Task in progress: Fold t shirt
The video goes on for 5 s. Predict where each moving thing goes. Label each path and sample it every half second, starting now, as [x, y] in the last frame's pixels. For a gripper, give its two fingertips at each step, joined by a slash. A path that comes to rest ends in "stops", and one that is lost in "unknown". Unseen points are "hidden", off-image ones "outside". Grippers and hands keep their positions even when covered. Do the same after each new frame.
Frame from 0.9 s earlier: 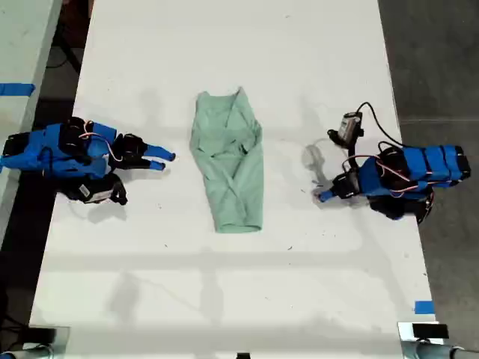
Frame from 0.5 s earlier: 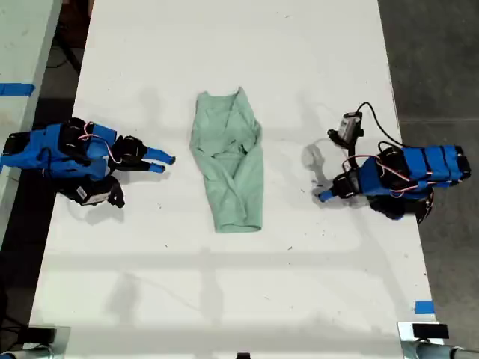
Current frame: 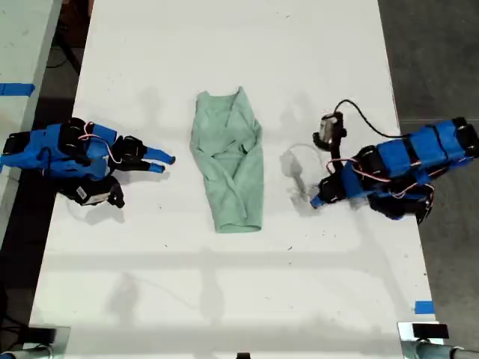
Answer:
mint green t-shirt: [230, 158] [230, 158] [230, 158] [230, 158] [230, 158] [230, 158] [229, 157] [228, 141] [225, 128] [230, 126] [231, 126]
robot's left gripper: [166, 172]/[172, 168] [166, 172]/[172, 168] [166, 174]/[172, 169] [169, 178]/[170, 178] [172, 172]/[172, 172] [212, 221]/[229, 225] [220, 224]/[221, 224] [224, 178]/[224, 178] [198, 106]/[201, 106] [186, 86]/[204, 82] [171, 165]/[172, 165]
robot's right gripper: [322, 201]/[317, 202] [279, 207]/[273, 209] [259, 211]/[251, 213] [259, 211]/[251, 213] [260, 211]/[252, 213] [262, 210]/[254, 213] [260, 210]/[258, 211] [242, 172]/[241, 172] [262, 108]/[261, 108] [276, 104]/[266, 106] [327, 177]/[325, 177]

